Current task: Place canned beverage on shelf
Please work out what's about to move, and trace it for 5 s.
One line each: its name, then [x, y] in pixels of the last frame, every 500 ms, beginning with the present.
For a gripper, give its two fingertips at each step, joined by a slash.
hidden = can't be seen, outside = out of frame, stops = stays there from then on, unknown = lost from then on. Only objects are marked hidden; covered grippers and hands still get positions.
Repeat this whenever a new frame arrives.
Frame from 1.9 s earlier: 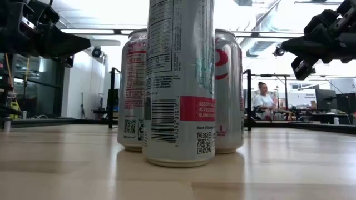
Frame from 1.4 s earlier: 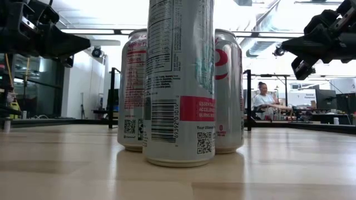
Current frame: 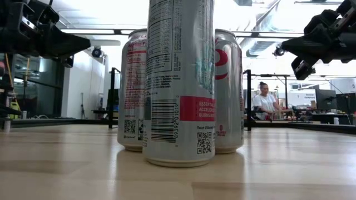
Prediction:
robot's left gripper: [91, 45]/[91, 45] [91, 45]/[91, 45] [91, 45]/[91, 45] [91, 45]/[91, 45] [90, 30]/[90, 30] [94, 36]/[93, 32] [98, 53]/[93, 31] [100, 45]/[100, 18] [128, 41]/[141, 18] [137, 52]/[162, 38] [150, 54]/[175, 42]

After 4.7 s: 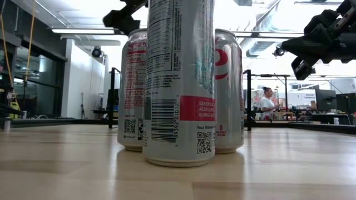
silver beverage can: hidden hidden hidden hidden hidden [152, 14] hidden hidden [137, 86] hidden hidden
robot's left gripper: [147, 52]/[172, 39] [152, 66]/[177, 56] [152, 69]/[173, 63] [143, 64]/[155, 61] outside [140, 15]/[145, 11] [143, 51]/[149, 49] [139, 48]/[139, 42] [130, 61]/[127, 58] [133, 70]/[131, 68] [134, 71]/[133, 69]

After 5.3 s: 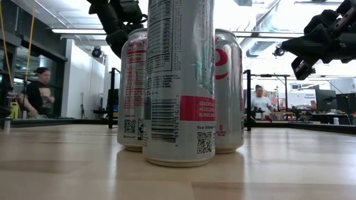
robot's left gripper: [135, 70]/[133, 69] [135, 70]/[133, 69] [135, 71]/[133, 69] [135, 69]/[134, 68] [143, 53]/[145, 50] [136, 45]/[145, 30] [136, 38]/[140, 31] [132, 60]/[132, 60] [134, 73]/[134, 73] [136, 73]/[136, 73] [132, 75]/[132, 75]

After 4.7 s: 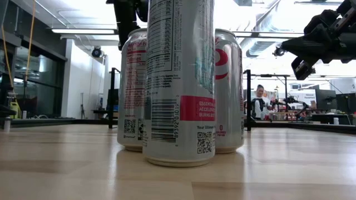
robot's left gripper: [134, 74]/[134, 74] [132, 76]/[132, 76] [133, 76]/[133, 76] [131, 61]/[131, 61] [138, 2]/[138, 2] [162, 5]/outside [167, 20]/[165, 2] [173, 52]/[171, 36] [176, 64]/[176, 54] [181, 75]/[183, 66] [179, 68]/[180, 63]

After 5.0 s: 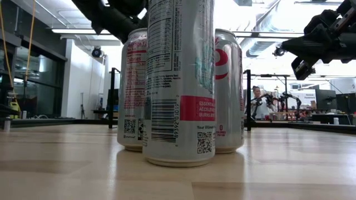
robot's left gripper: [179, 68]/[180, 63] outside outside outside outside outside outside [145, 1]/outside [145, 0]/outside [145, 1]/outside outside
robot's right gripper: [282, 46]/[282, 46] [282, 46]/[282, 46] [282, 46]/[282, 46] [273, 35]/[273, 35] [274, 31]/[274, 31] outside outside/[201, 8] outside/[166, 11] [139, 7]/[149, 23] [143, 10]/[150, 21] [168, 28]/[173, 36]

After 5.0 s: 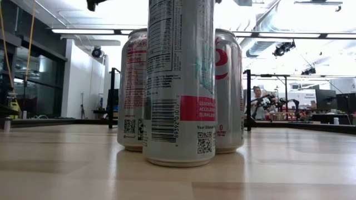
robot's left gripper: outside outside outside outside outside outside outside outside outside [123, 0]/outside outside
robot's right gripper: [168, 28]/[173, 36] [159, 60]/[168, 68] [152, 76]/[164, 81] [156, 88]/[168, 91] [156, 91]/[170, 94] [159, 100]/[174, 103] [160, 102]/[174, 104] [152, 103]/[166, 107] [161, 101]/[172, 104] [167, 29]/[176, 38] outside

